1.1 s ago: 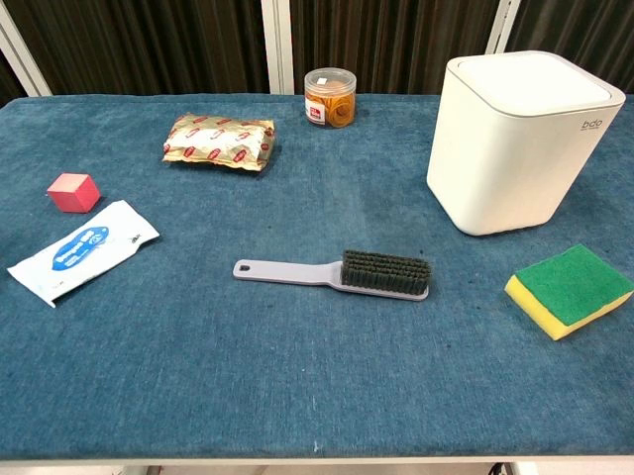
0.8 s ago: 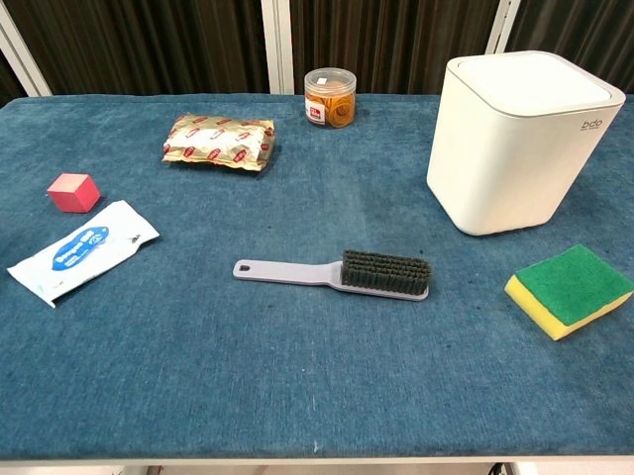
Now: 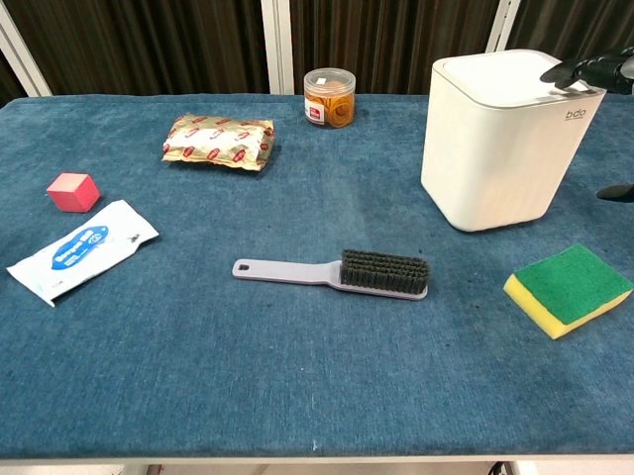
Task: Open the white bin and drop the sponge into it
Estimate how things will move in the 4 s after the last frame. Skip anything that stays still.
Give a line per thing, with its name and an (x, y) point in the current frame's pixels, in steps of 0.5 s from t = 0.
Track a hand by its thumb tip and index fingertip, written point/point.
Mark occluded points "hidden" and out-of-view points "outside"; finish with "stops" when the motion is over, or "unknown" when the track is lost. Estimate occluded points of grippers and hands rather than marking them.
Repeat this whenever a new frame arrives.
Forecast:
white bin with hinged lid: (508, 139) (518, 121) stops
green and yellow sponge: (569, 291) (569, 291) (569, 291) (569, 291) (592, 255) (628, 36) (537, 24) hidden hidden
black five-fingered robot hand: (597, 194)/(541, 78) outside (587, 178)/(632, 153) (579, 331)/(507, 236) (609, 281)/(572, 223) outside (531, 57)/(525, 0) (576, 75)/(594, 0) outside

